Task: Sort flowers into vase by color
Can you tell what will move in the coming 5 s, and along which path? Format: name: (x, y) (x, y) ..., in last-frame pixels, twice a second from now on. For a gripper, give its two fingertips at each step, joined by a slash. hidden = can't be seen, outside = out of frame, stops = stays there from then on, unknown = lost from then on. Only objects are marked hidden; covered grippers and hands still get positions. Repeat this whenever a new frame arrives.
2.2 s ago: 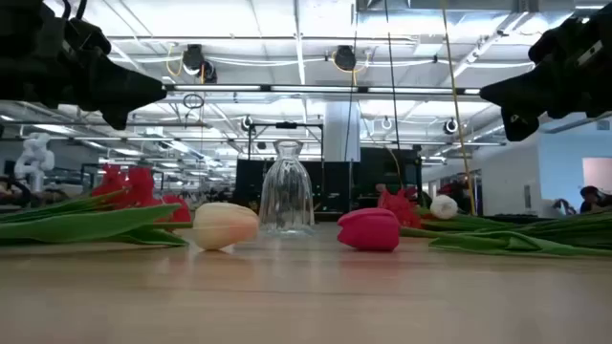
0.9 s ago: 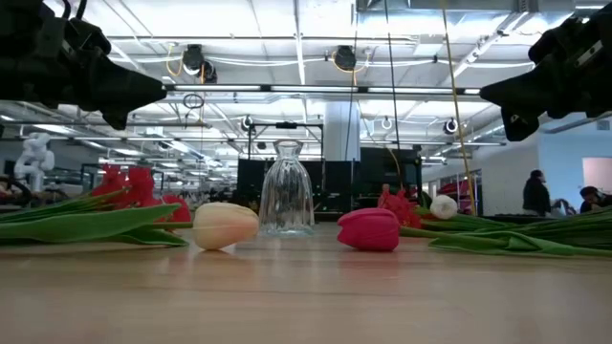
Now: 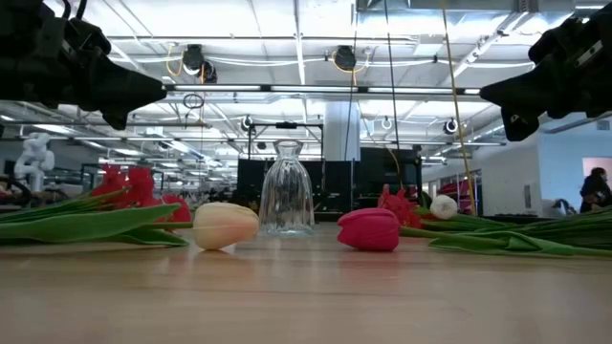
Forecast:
white tulip: (437, 208) (437, 208) (437, 208) (437, 208) (437, 208) (437, 208) (437, 208) (431, 209) (417, 197) (413, 106) (383, 41)
robot's right gripper: (480, 94)/(480, 94) (476, 96)/(476, 96) (461, 94)/(461, 94) (421, 99)/(421, 99) (404, 130)/(404, 130) (444, 173)/(438, 171) (426, 203)/(412, 200) (430, 214)/(420, 213) (425, 202)/(425, 202) (422, 99)/(422, 99) (369, 7)/(369, 7)

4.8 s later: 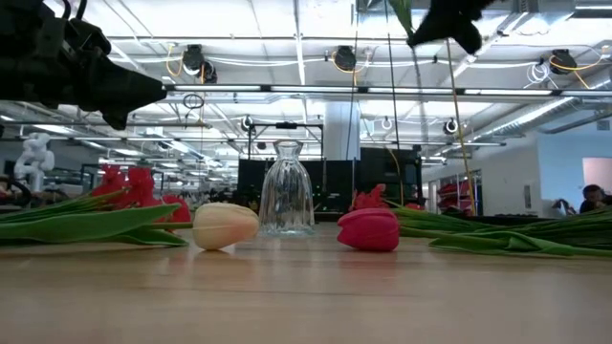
white tulip: (411, 46) (326, 32) (310, 40) (300, 55) (306, 66) (311, 76) (315, 83) (318, 88) stops
robot's left gripper: (164, 95)/(159, 87) (164, 95)/(159, 87) (164, 95)/(159, 87) (164, 95)/(159, 87) (164, 95)/(159, 87) (164, 95)/(159, 87) (164, 95)/(159, 87) (164, 86)/(160, 75) (167, 65)/(164, 51) (183, 43)/(182, 32) (228, 20)/(231, 12)
robot's right gripper: (404, 41)/(404, 41) (330, 0)/(330, 0) (314, 5)/(314, 5) (300, 36)/(300, 36) (286, 57)/(289, 61) (301, 61)/(308, 76) (366, 94)/(372, 104) (432, 94)/(434, 99) (465, 103)/(467, 108) (450, 145)/(454, 150) (447, 154)/(452, 160)

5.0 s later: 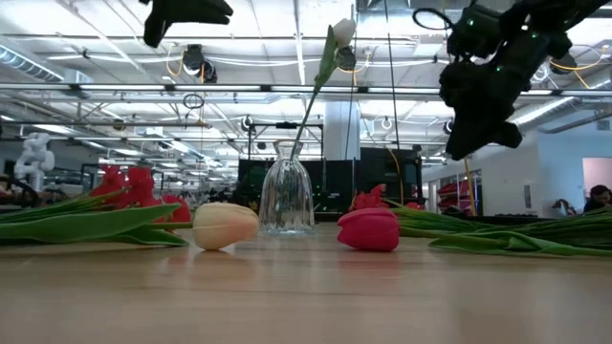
red multi-blossom flower stem: (107, 199) (107, 199) (107, 199) (107, 199) (107, 199) (107, 199) (106, 198) (104, 197) (162, 122) (221, 51) (272, 27)
robot's left gripper: (228, 20)/(231, 12) (202, 42)/(206, 34) (198, 38)/(202, 30) (194, 39)/(198, 29) (159, 83)/(166, 75) (30, 185)/(58, 178) outside outside (152, 154)/(154, 153) (223, 32)/(224, 31) outside
robot's right gripper: (447, 154)/(452, 160) (466, 192)/(471, 195) (468, 193)/(473, 197) (494, 166)/(494, 166) (520, 141)/(520, 141) (521, 138)/(521, 138) (520, 138)/(520, 138) (508, 133)/(508, 133) (515, 136)/(515, 136) (521, 108)/(521, 108) (459, 40)/(459, 40)

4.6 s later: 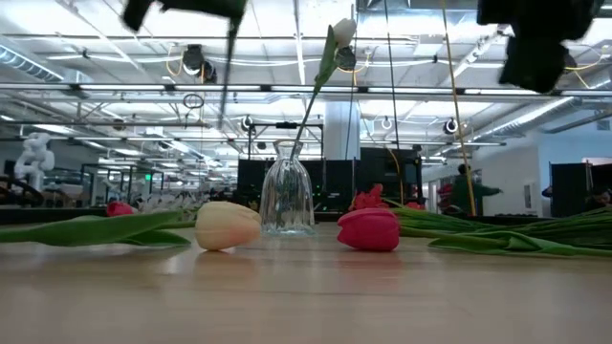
red multi-blossom flower stem: (231, 38) (282, 24) (322, 14) (318, 18) (328, 21) (343, 23) (361, 18) (387, 10) hidden hidden hidden
robot's left gripper: (241, 13)/(242, 11) outside outside outside outside outside outside outside outside outside outside
robot's right gripper: (498, 81)/(498, 81) (438, 14)/(438, 14) outside outside outside outside outside outside outside outside outside

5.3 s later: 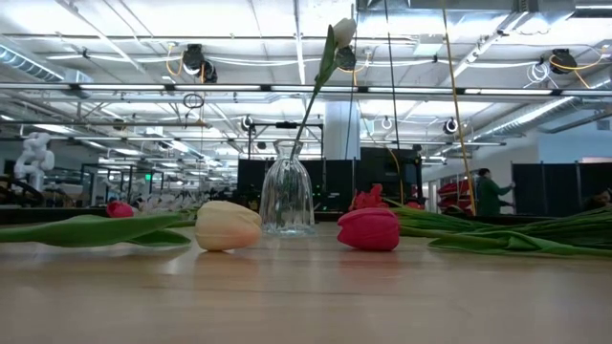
robot's left gripper: outside outside outside outside outside outside outside outside outside (231, 28)/(240, 16) (168, 100)/(169, 89)
robot's right gripper: outside outside outside outside outside outside outside outside outside (590, 120)/(590, 120) (460, 126)/(460, 126)

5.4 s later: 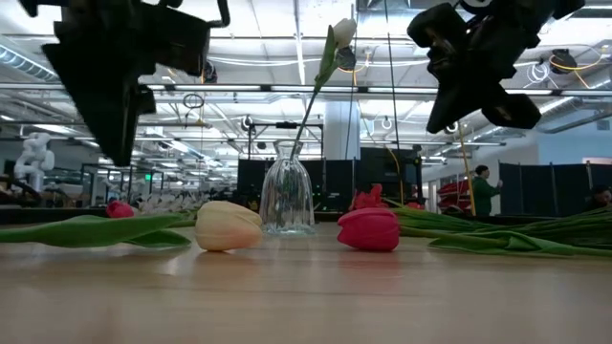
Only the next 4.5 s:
peach tulip: (130, 229) (128, 233) (141, 217) (216, 127) (292, 36) (303, 48) (305, 65) (300, 107) (291, 108) (293, 107)
robot's left gripper: (119, 165)/(109, 155) (64, 231)/(56, 229) (51, 274)/(50, 275) (247, 30)/(247, 30) outside (315, 14)/(315, 14) (309, 40)/(309, 40) (301, 57)/(305, 50) (285, 63)/(293, 49) (230, 63)/(238, 53)
robot's right gripper: (430, 132)/(430, 132) (453, 127)/(453, 127) (476, 119)/(476, 119) (496, 124)/(496, 124) (475, 122)/(475, 122) (470, 123)/(470, 123) (471, 123)/(471, 123) (471, 123)/(471, 123) (470, 123)/(470, 123) (464, 126)/(464, 126)

